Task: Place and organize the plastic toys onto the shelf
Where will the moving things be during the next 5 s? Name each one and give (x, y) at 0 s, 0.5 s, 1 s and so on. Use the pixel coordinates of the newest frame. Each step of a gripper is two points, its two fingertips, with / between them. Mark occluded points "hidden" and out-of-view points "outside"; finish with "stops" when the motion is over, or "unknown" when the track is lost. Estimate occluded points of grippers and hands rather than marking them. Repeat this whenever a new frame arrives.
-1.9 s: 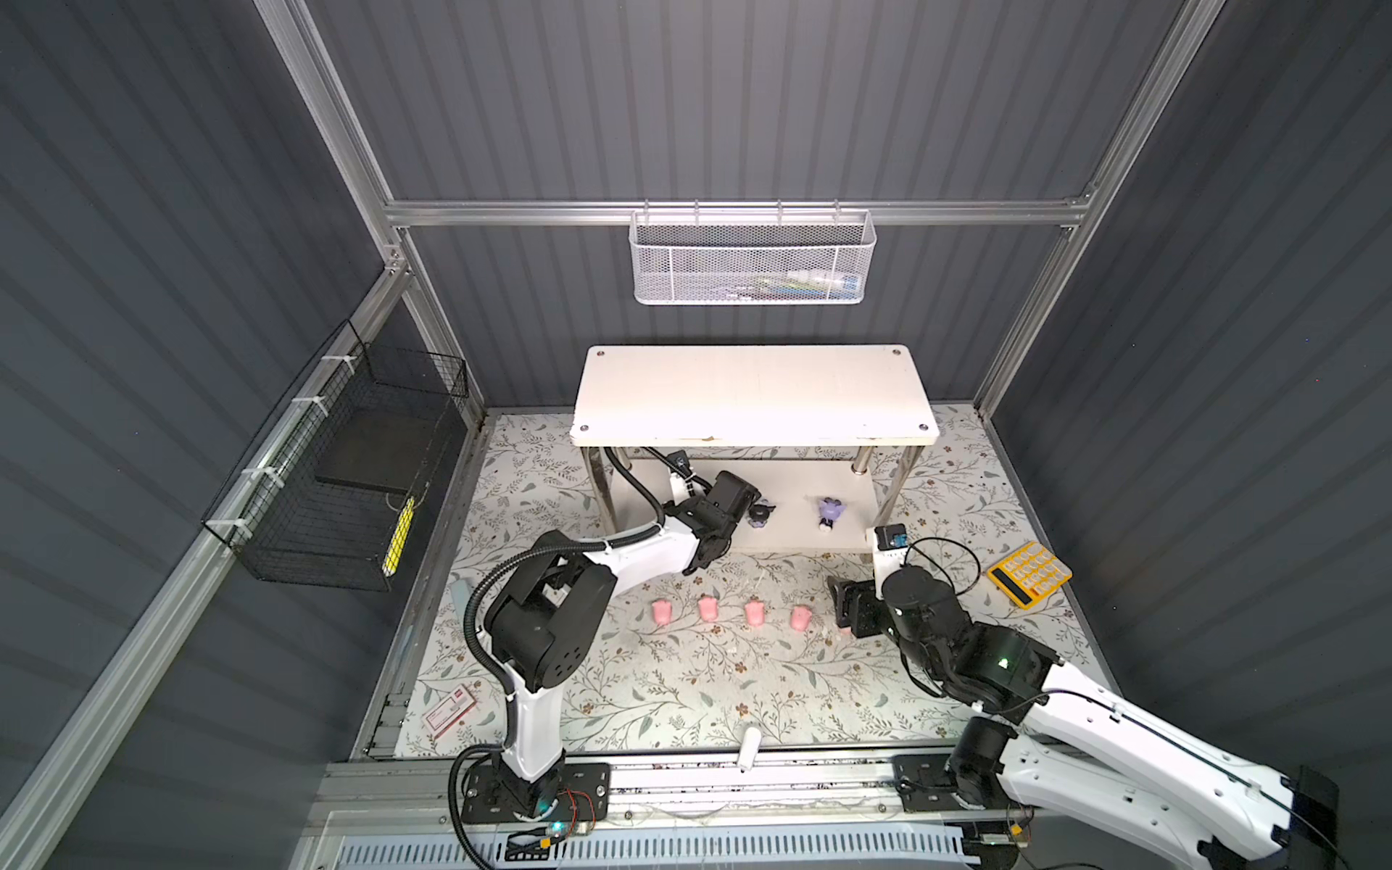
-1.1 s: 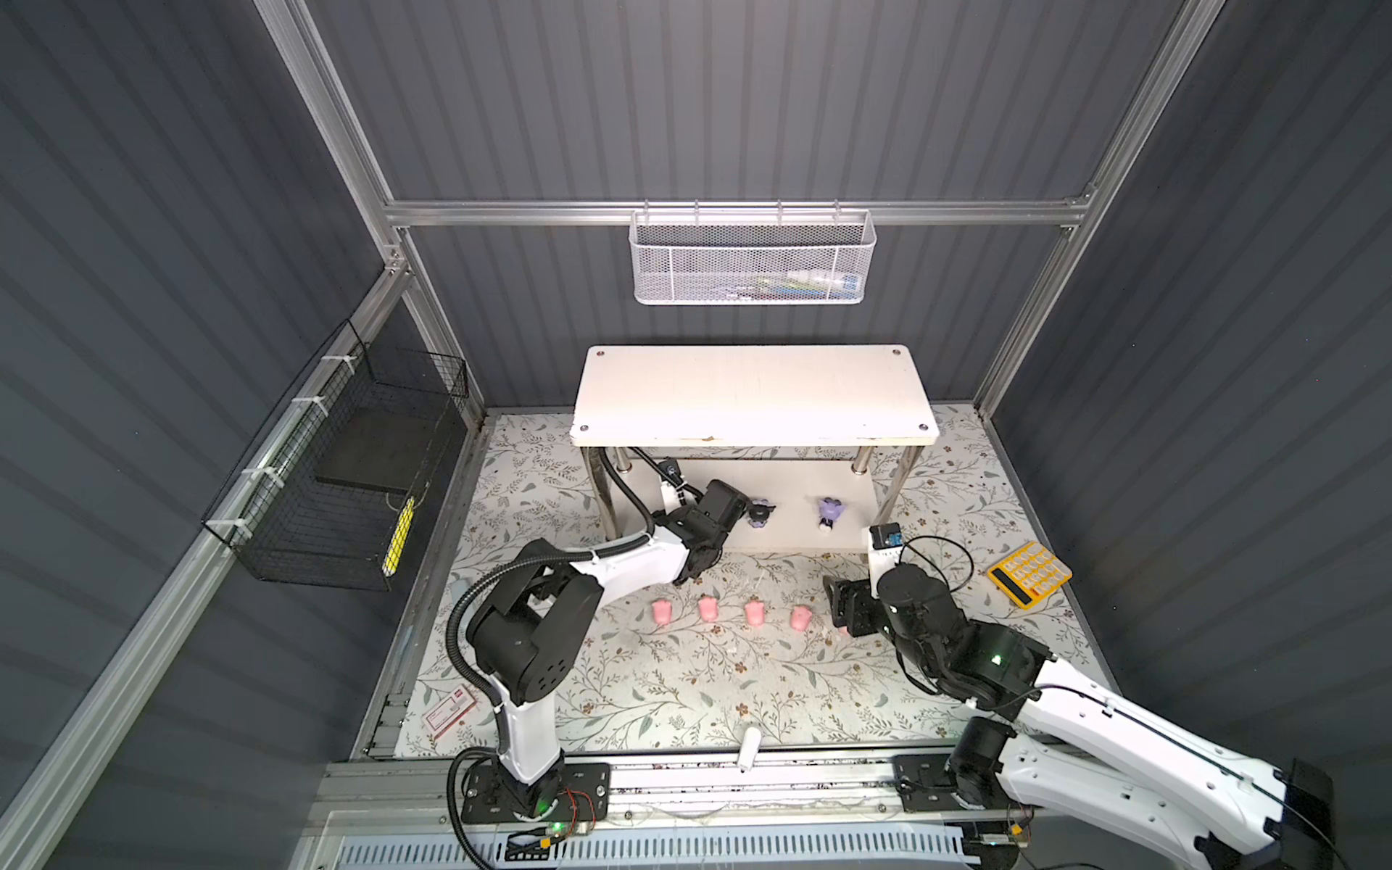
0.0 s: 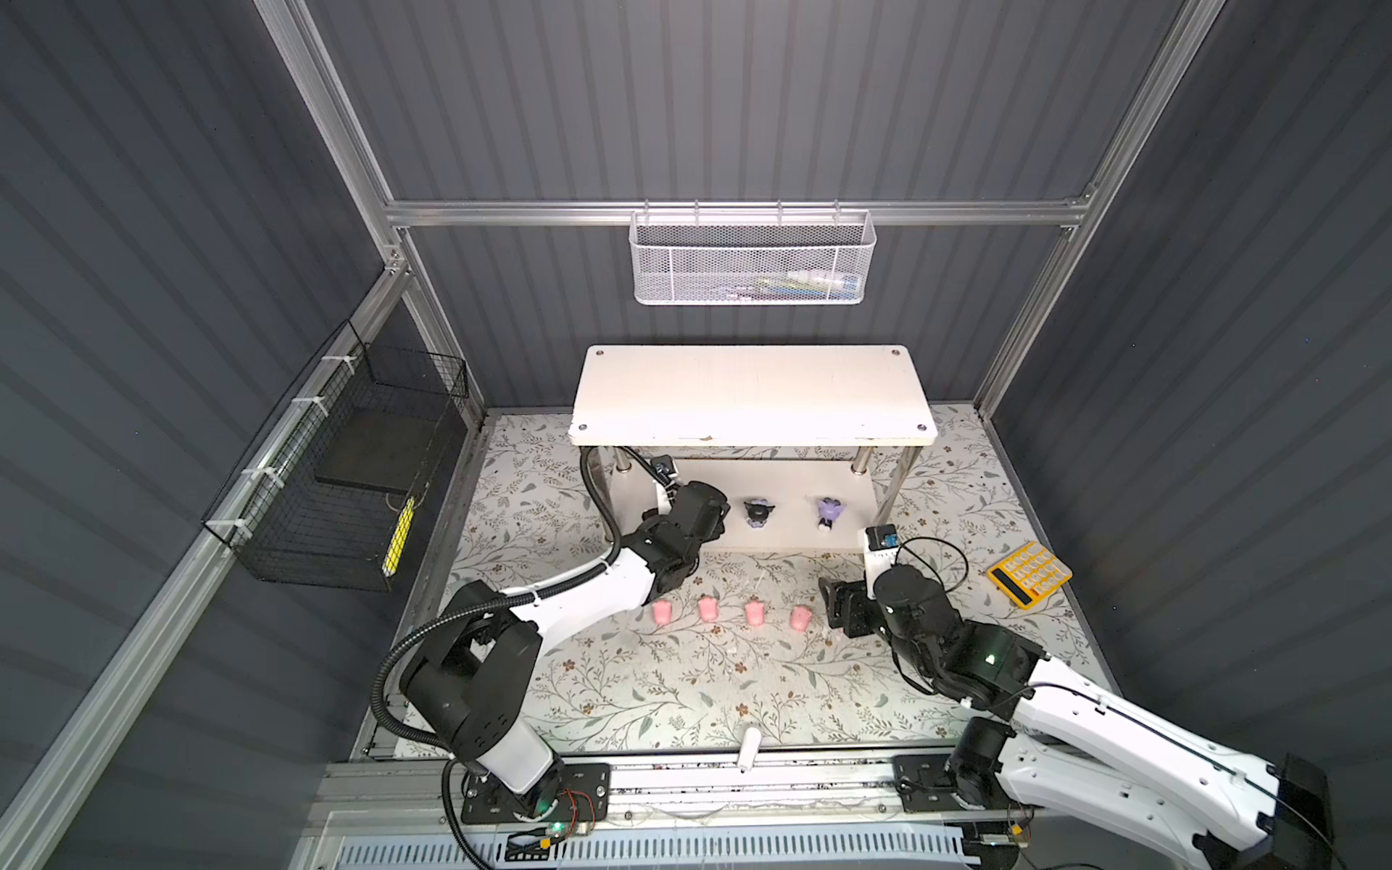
robot's left gripper: (666, 509)/(705, 498) (664, 516)/(704, 505) (670, 580)/(715, 574) (577, 593)/(626, 579) (582, 587)/(634, 575) (580, 585)/(632, 572) (577, 584)/(630, 571) (577, 584)/(630, 572) (594, 581)/(646, 571) (603, 585)/(655, 577) (603, 590)/(654, 581)
robot's right gripper: (820, 581)/(863, 574) (821, 582)/(864, 575) (826, 592)/(869, 589) (832, 616)/(875, 618) (828, 613)/(868, 618) (826, 617)/(857, 619) (836, 616)/(854, 617) (856, 601)/(876, 603) (897, 536)/(921, 537) (872, 399)/(898, 397) (862, 392)/(886, 391)

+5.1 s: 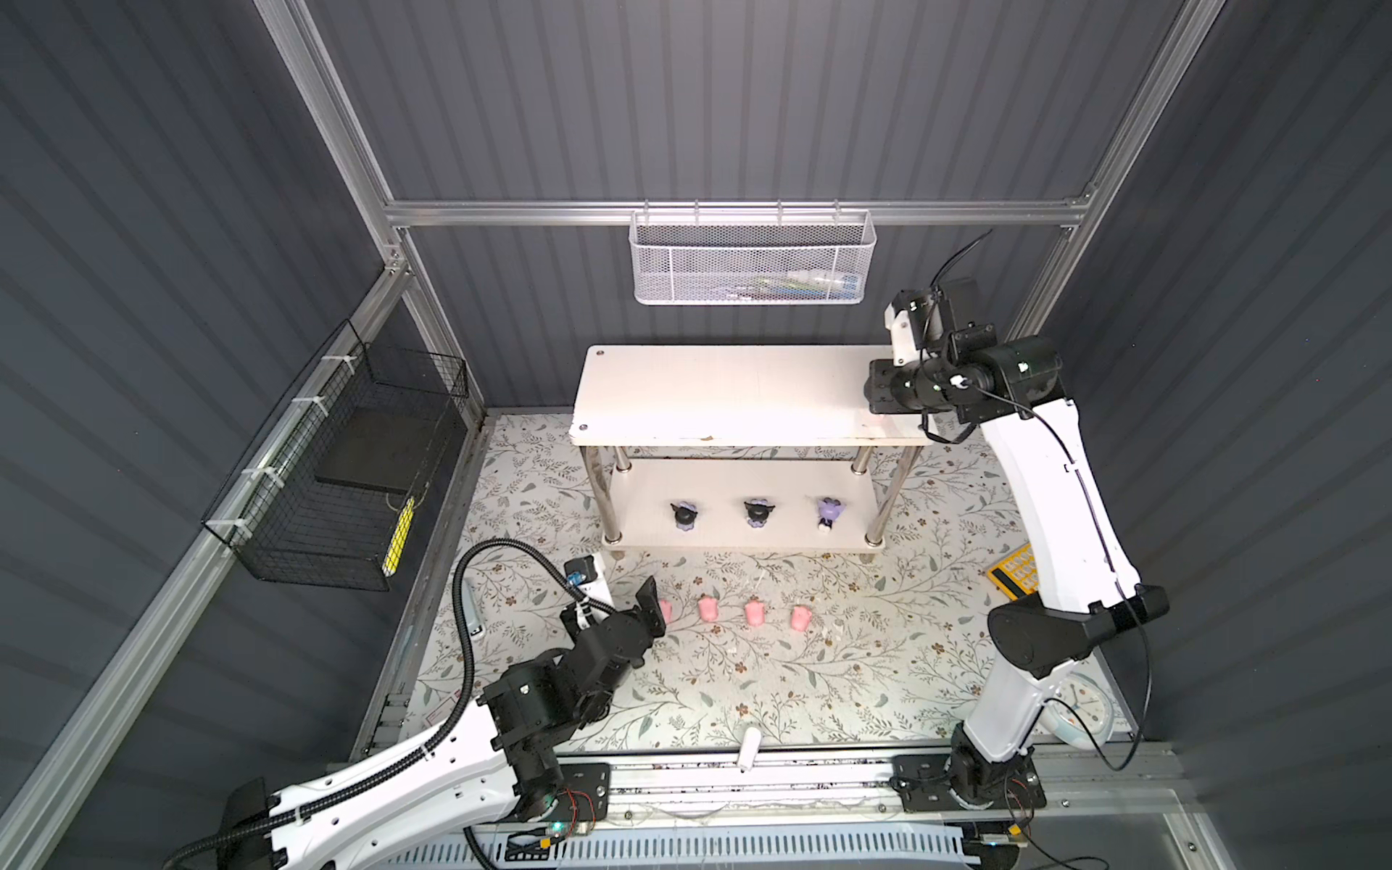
robot's right gripper: (863, 391)/(886, 390) (857, 393)/(884, 393) (854, 388)/(886, 388) (881, 371)/(918, 371) (857, 470)/(893, 460) (805, 580)/(839, 570) (789, 607)/(825, 609) (777, 621)/(811, 626) stops

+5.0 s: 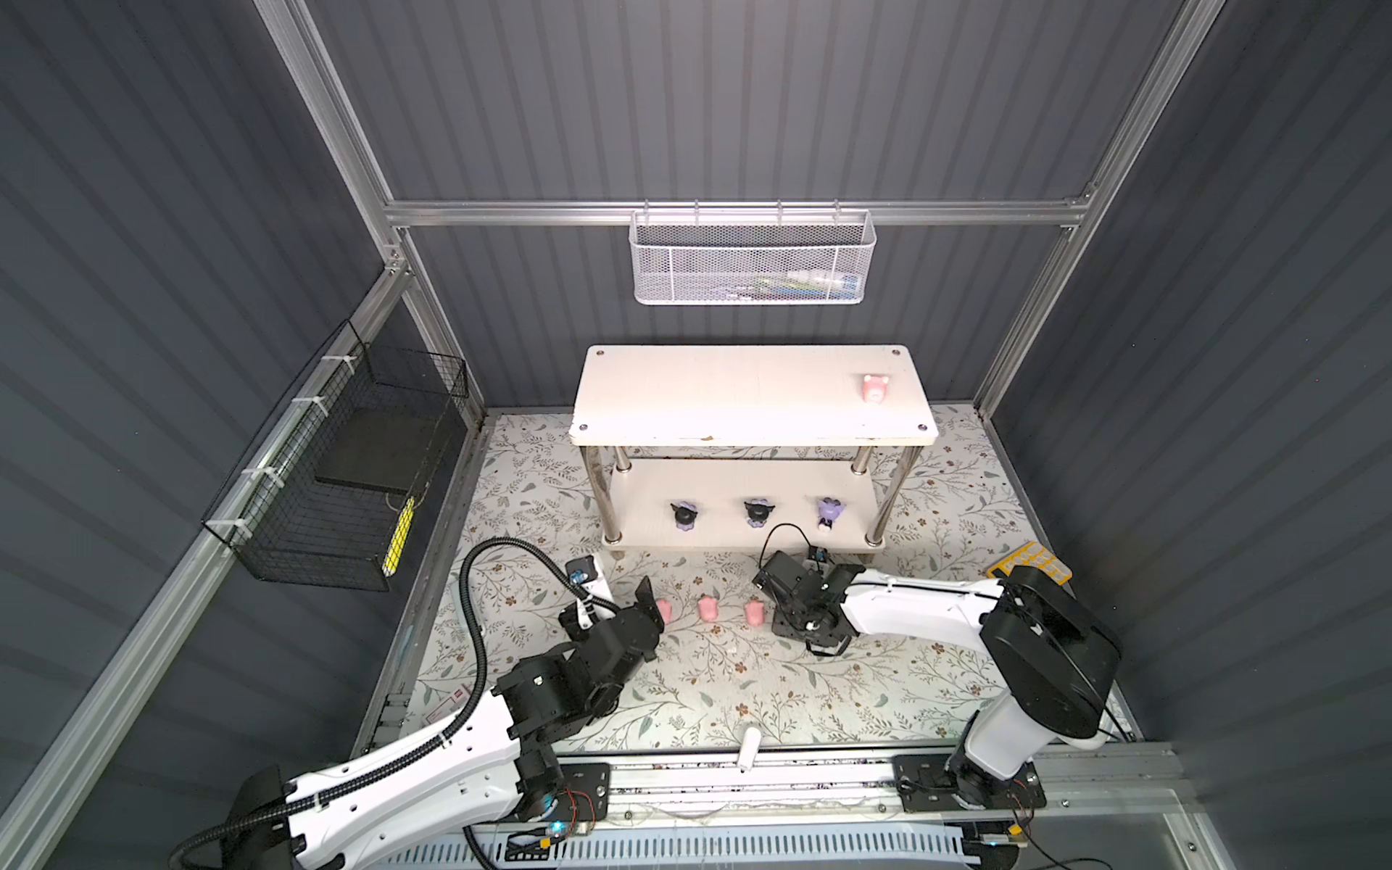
robot's right gripper: (785, 620)/(809, 626) (794, 620)/(809, 623) (814, 615)/(832, 614) (843, 540)/(863, 537) (836, 447)/(855, 445) (829, 422)/(847, 420) (812, 410)/(830, 408) (819, 399)/(837, 397) (811, 399)/(829, 397) (807, 396)/(832, 394) (809, 385)/(838, 384)

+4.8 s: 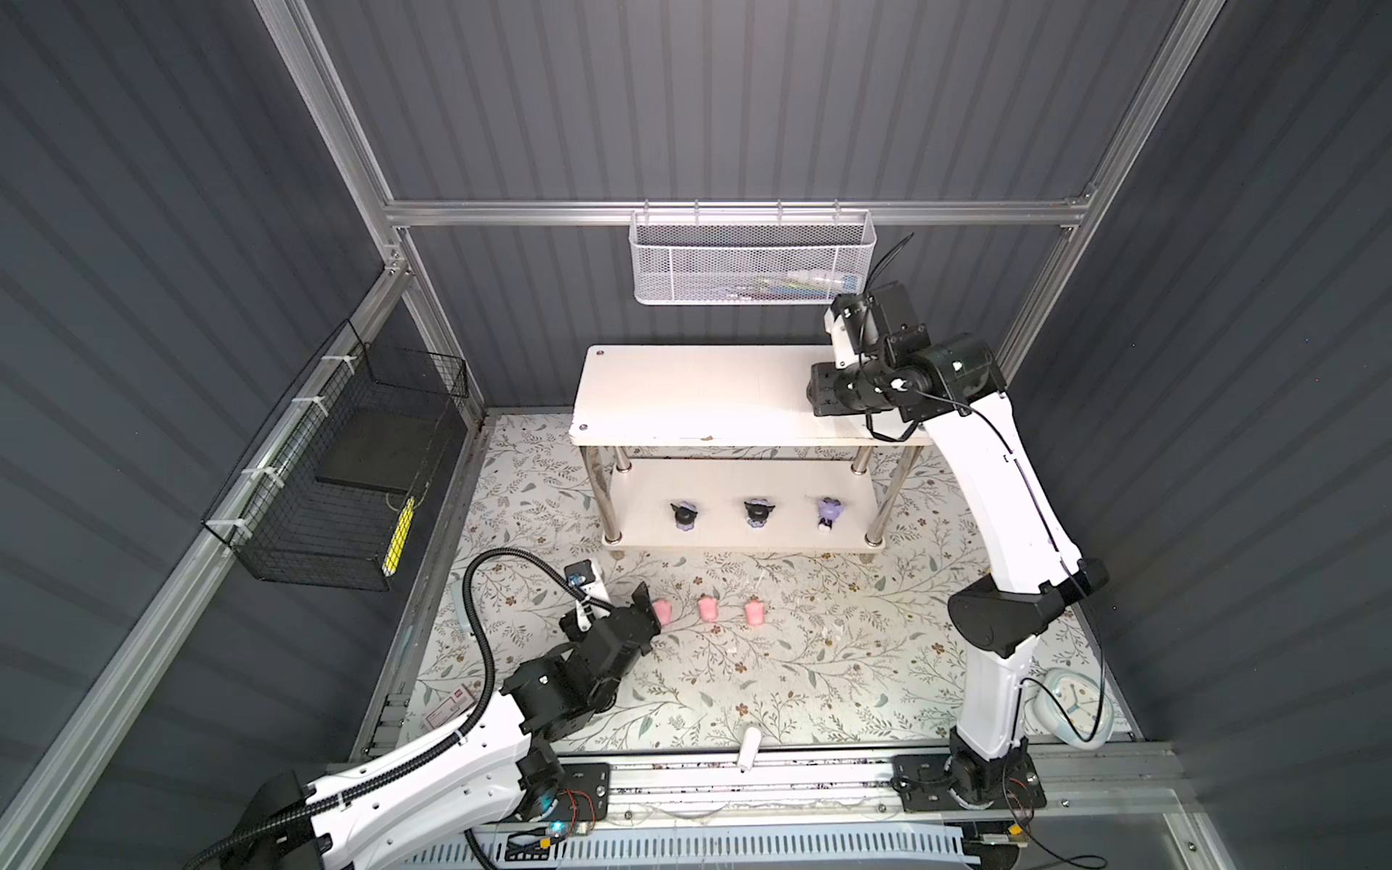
pink toy pig: (755, 613) (755, 613) (755, 613) (755, 613) hidden hidden hidden hidden hidden hidden (787, 457)
robot's right gripper: (805, 393)/(833, 392) (838, 375)/(870, 371) (825, 550)/(851, 532) (771, 635)/(804, 621) (745, 635)/(780, 626) (739, 619)/(772, 614) (740, 623)/(769, 618) (737, 615)/(759, 611) (751, 611)/(767, 609) (793, 592)/(809, 589) (796, 508)/(814, 503)

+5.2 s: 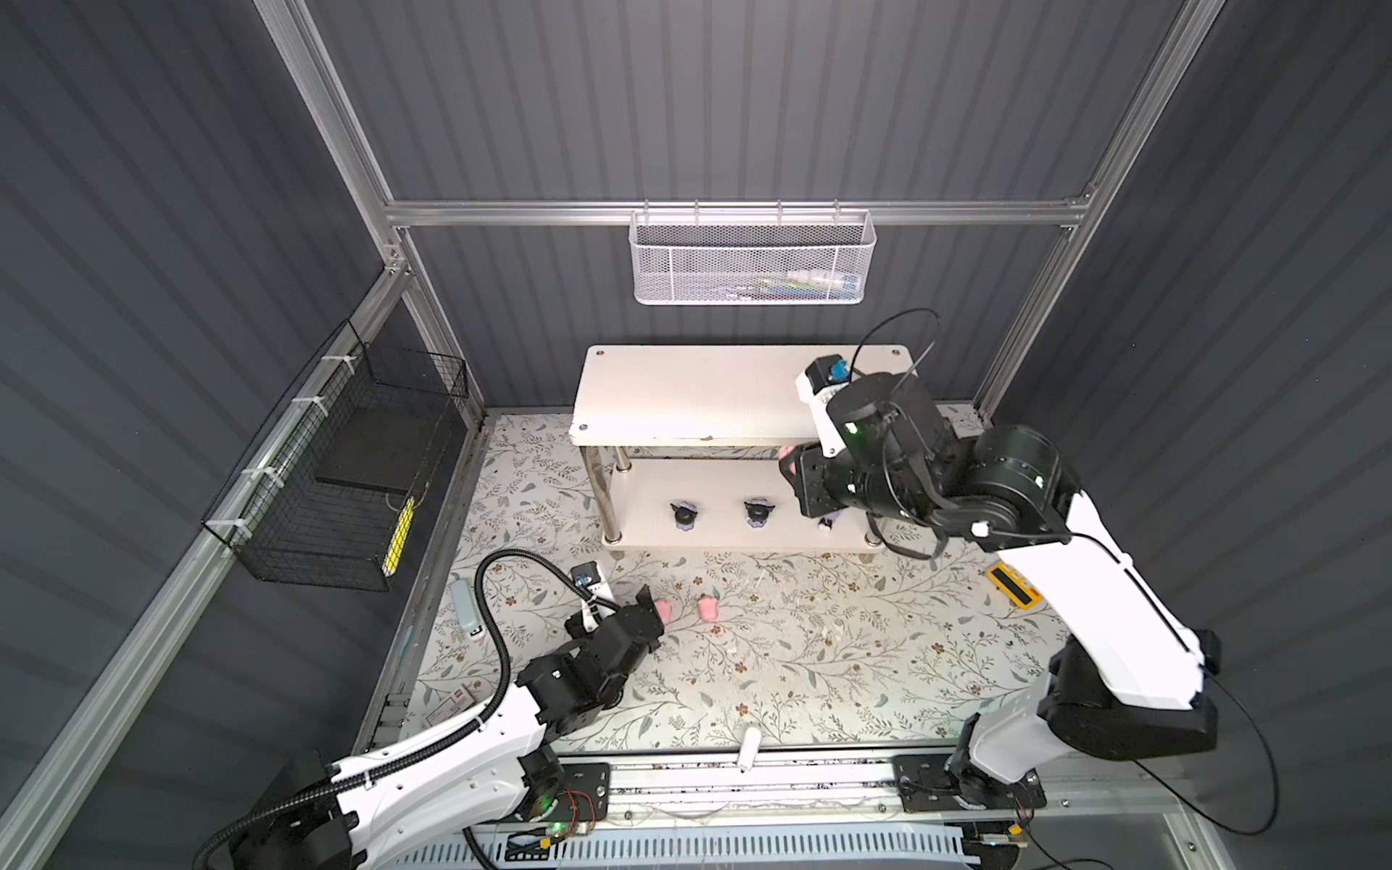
pink toy pig: (787, 457) hidden hidden hidden hidden hidden (755, 391) hidden hidden (755, 391) (755, 391)
robot's right gripper: (780, 467)/(798, 462) (769, 412)/(785, 409) (758, 401)/(774, 399) (750, 394)/(766, 393) (742, 393)/(766, 391) (740, 394)/(767, 392) (747, 396)/(775, 394) (739, 401)/(767, 398) (737, 405)/(766, 402) (790, 452)/(818, 441) (792, 623)/(811, 604)

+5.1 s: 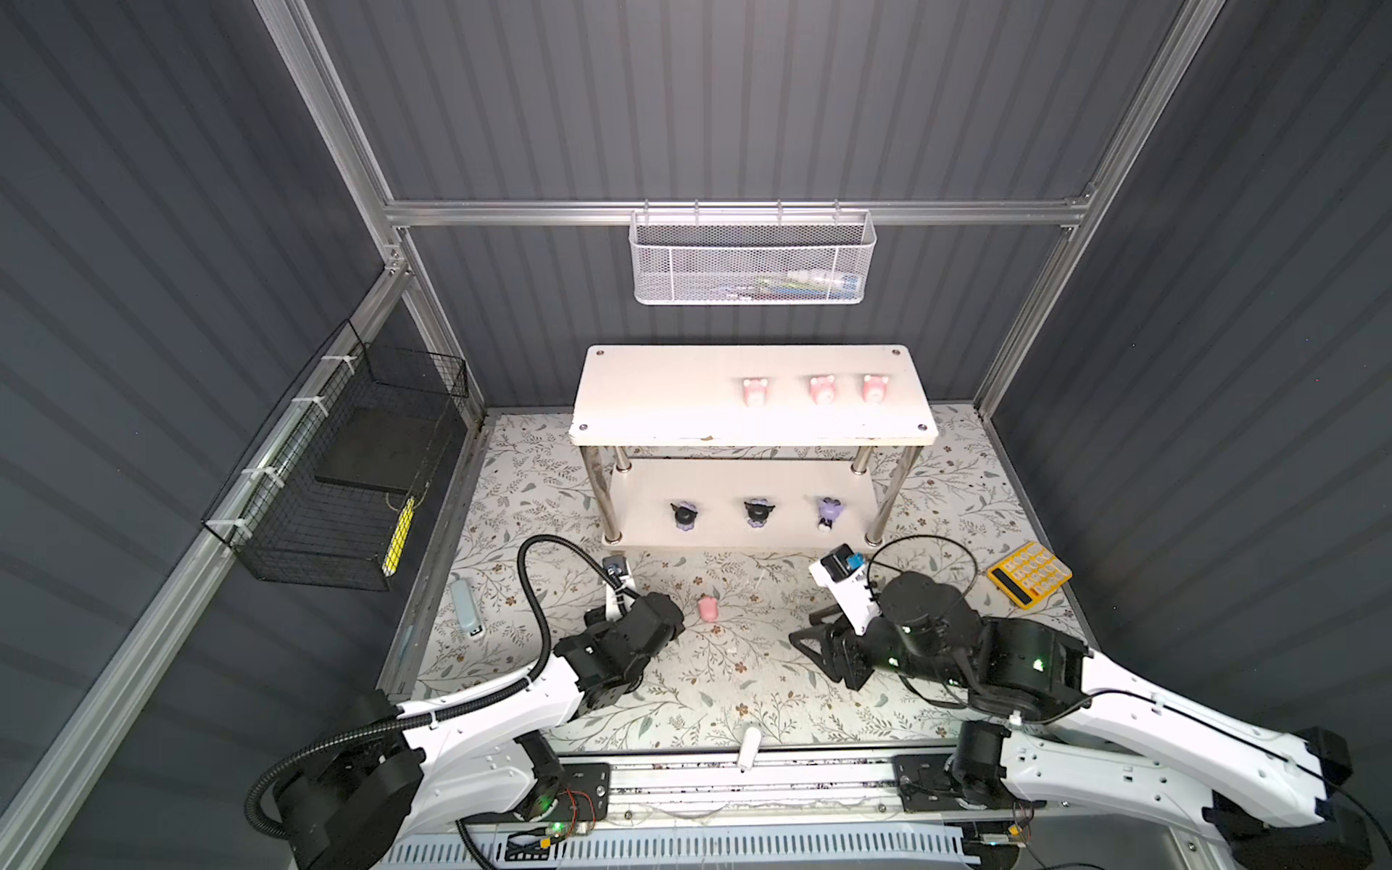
robot's left gripper: (613, 607)/(662, 597) (627, 609)/(677, 604) (637, 611)/(682, 607) (647, 613)/(683, 610) (658, 610)/(680, 607) (657, 611)/(675, 608) (660, 584)/(679, 582) (664, 490)/(688, 488) (690, 428)/(715, 429) (693, 393)/(718, 394) (687, 387)/(711, 387)
robot's right gripper: (790, 638)/(809, 620) (793, 674)/(814, 662) stops

